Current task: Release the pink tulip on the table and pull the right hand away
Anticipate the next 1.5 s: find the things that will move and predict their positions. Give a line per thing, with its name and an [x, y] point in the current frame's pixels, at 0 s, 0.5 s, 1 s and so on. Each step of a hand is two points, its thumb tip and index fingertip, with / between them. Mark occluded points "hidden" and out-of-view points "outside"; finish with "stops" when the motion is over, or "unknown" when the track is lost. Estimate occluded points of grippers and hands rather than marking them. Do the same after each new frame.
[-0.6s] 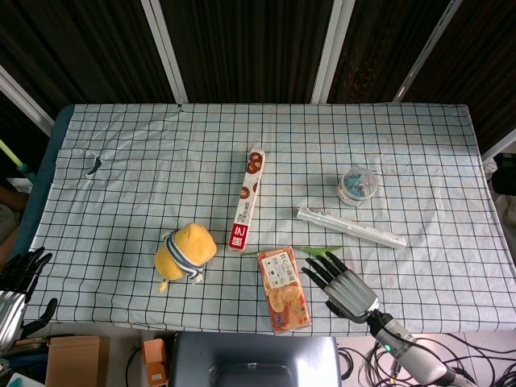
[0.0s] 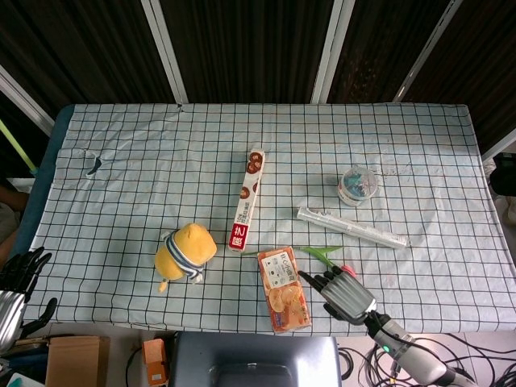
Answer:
right robot hand: [325, 305]/[299, 273] [321, 302]/[296, 279] [330, 301]/[307, 273] [367, 298]/[352, 254]

